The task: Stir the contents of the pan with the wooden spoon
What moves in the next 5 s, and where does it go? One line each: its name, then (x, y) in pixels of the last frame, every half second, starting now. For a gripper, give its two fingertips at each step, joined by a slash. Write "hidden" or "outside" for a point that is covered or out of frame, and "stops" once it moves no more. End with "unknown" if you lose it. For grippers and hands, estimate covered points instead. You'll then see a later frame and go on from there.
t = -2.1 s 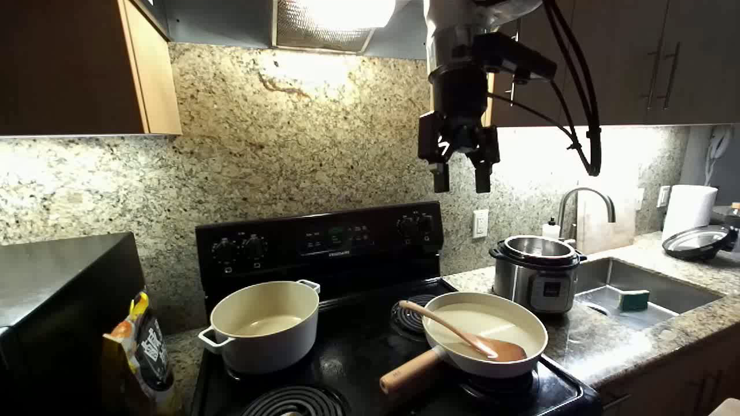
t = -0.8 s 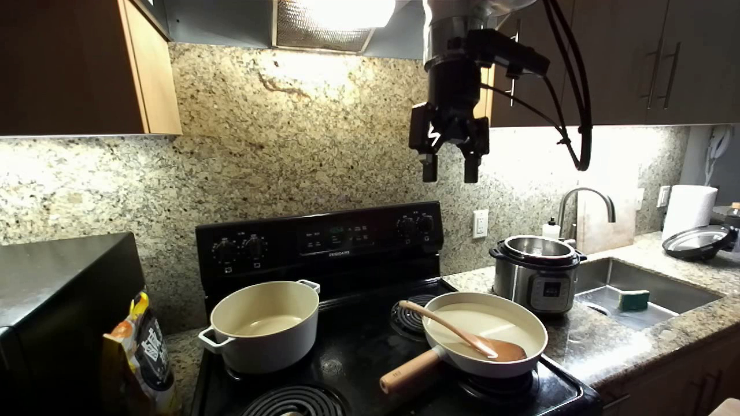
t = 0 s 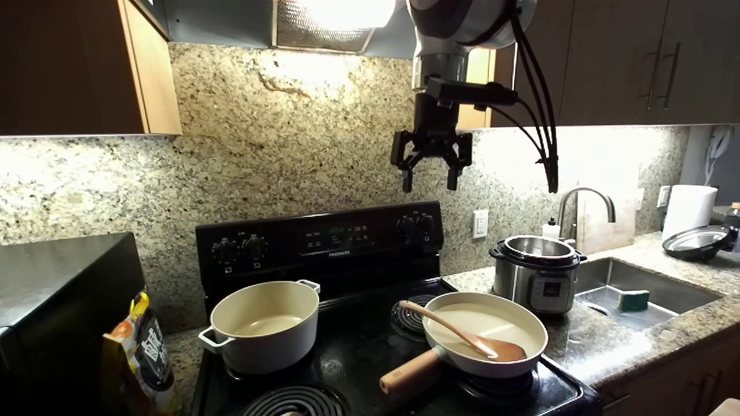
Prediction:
gripper: (451, 190)/(410, 192) (448, 198)/(408, 200) (451, 224)/(416, 234) (447, 236)/(419, 249) (447, 238)/(420, 250) (452, 255)/(437, 269) (429, 271)/(417, 287) (425, 274)/(412, 289) (428, 292)/(415, 309) (418, 297)/(406, 316) (414, 299)/(405, 315)

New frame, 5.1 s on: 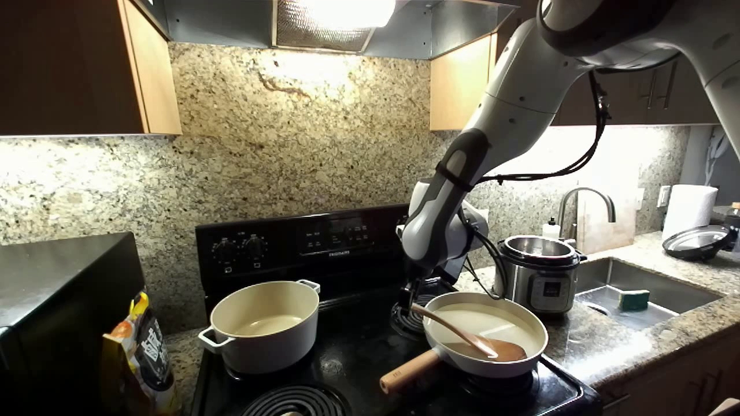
wooden spoon: (467, 335) (466, 334) (464, 333) (461, 331) (438, 323) (433, 311) (446, 300) (463, 300) (482, 312) (489, 318) (490, 319)
gripper: (413, 300)/(405, 315) (410, 308)/(406, 313) (411, 305)/(408, 311) (403, 301)/(400, 306) (384, 288)/(380, 293) (387, 261)/(382, 265) (408, 250)/(403, 253) (426, 249)/(420, 252) (441, 266)/(435, 269) (444, 275)/(439, 277) (444, 274)/(439, 277)

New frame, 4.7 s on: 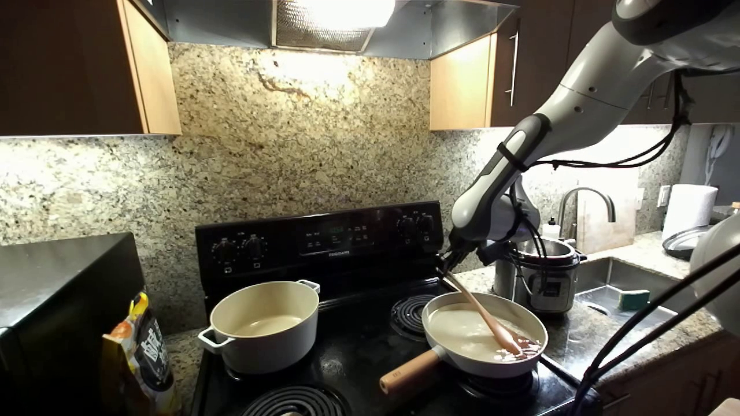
wooden spoon: (490, 319) (489, 319) (474, 318) (455, 305) (436, 290) (453, 299) (468, 310) (463, 319) (439, 320) (429, 303) (439, 295)
gripper: (444, 274)/(439, 277) (444, 275)/(439, 277) (429, 274)/(424, 277) (404, 261)/(399, 264) (398, 245)/(394, 248) (413, 253)/(409, 256) (420, 273)/(416, 276) (410, 287)/(407, 291) (386, 284)/(383, 288) (382, 265)/(378, 269) (395, 252)/(391, 256)

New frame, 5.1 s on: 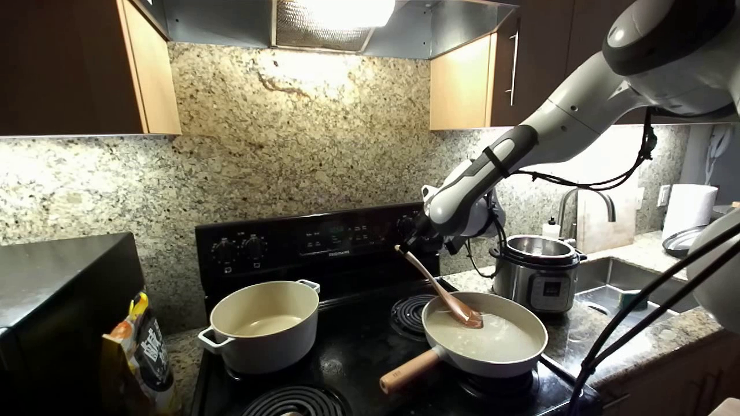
wooden spoon: (443, 294) (463, 305) (461, 314) (444, 309) (424, 302) (431, 287) (445, 296) (463, 307) (459, 315) (454, 316) (449, 311)
gripper: (401, 252)/(398, 256) (418, 264)/(414, 268) (412, 276)/(408, 280) (395, 276)/(392, 280) (379, 264)/(376, 268) (387, 251)/(384, 255) (401, 257)/(398, 261) (415, 268)/(412, 271) (411, 280)/(408, 284) (394, 284)/(391, 288) (386, 279)/(383, 283)

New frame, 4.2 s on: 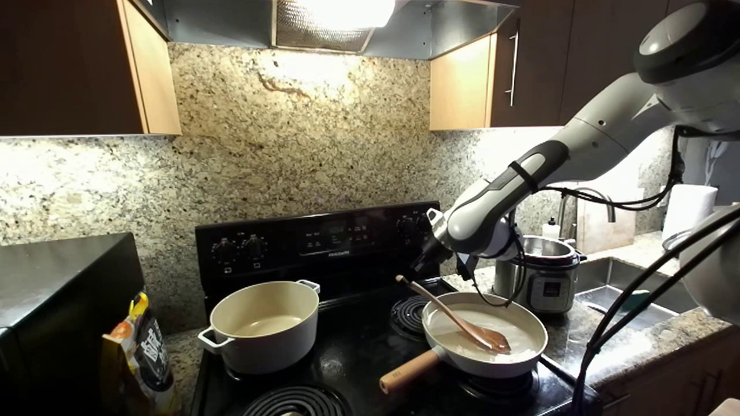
wooden spoon: (457, 319) (452, 314) (446, 309) (443, 306) (455, 313) (459, 322) (447, 325) (436, 307) (438, 300) (454, 308) (456, 320)
gripper: (404, 282)/(401, 286) (389, 285)/(386, 289) (386, 273)/(384, 277) (394, 268)/(391, 272) (402, 280)/(400, 284) (400, 297)/(399, 301) (387, 300)/(387, 304) (377, 276)/(376, 281) (389, 264)/(387, 269) (404, 272)/(402, 276) (401, 287)/(399, 291)

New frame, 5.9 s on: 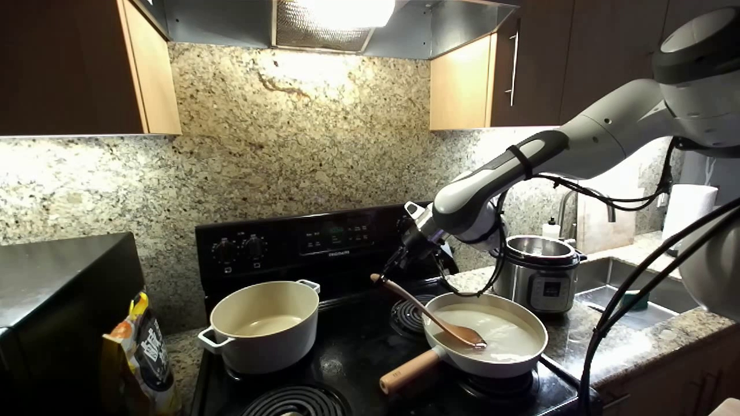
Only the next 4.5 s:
wooden spoon: (432, 317) (436, 307) (452, 309) (460, 325) (444, 325) (431, 315) (437, 308) (454, 307) (453, 317) (449, 327)
gripper: (378, 281)/(377, 285) (385, 266)/(383, 269) (400, 273)/(398, 276) (399, 300)/(399, 305) (385, 304)/(385, 309) (371, 284)/(370, 289) (383, 271)/(381, 276) (402, 272)/(399, 277) (408, 296)/(406, 301) (391, 306)/(390, 311)

